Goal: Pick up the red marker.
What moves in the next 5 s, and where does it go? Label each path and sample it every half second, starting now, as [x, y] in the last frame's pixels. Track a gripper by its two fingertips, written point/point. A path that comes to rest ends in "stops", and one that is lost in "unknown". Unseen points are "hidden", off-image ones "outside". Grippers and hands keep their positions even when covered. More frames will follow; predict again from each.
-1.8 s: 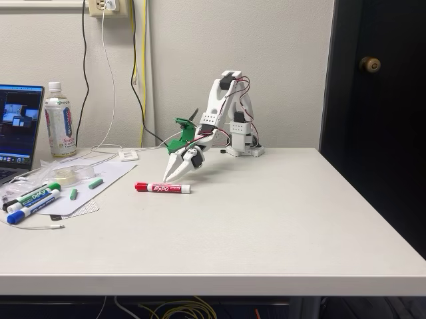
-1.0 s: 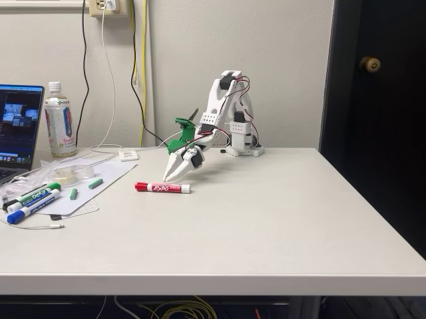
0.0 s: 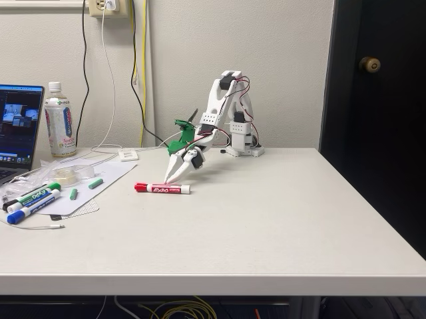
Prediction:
white robot gripper: [164, 183]/[166, 184] [165, 177]/[167, 177] [166, 172]/[168, 172] [169, 169]/[171, 170] [172, 167]/[174, 168] [170, 169]/[173, 170] [165, 172]/[169, 173] [163, 177]/[166, 178] [163, 180]/[165, 182] [164, 184]/[165, 187] [166, 187]/[167, 190]

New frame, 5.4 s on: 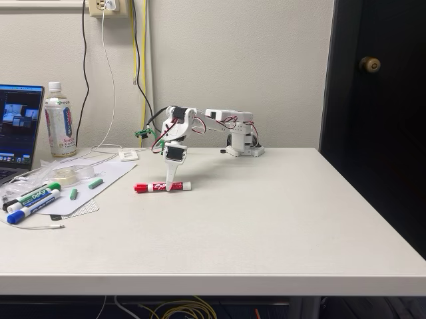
red Expo marker: [163, 187] [163, 187] [163, 187] [165, 179] [178, 151] [202, 111] [225, 82] [236, 69] [239, 71] [240, 75] [242, 79]
white robot gripper: [168, 187]/[168, 191] [168, 187]/[169, 191] [168, 187]/[169, 191] [170, 179]/[171, 182] [183, 151]/[184, 153] [207, 112]/[208, 112] [231, 85]/[231, 80] [241, 73]/[242, 67] [245, 74]/[245, 68] [246, 78]/[246, 72] [248, 82]/[248, 75]

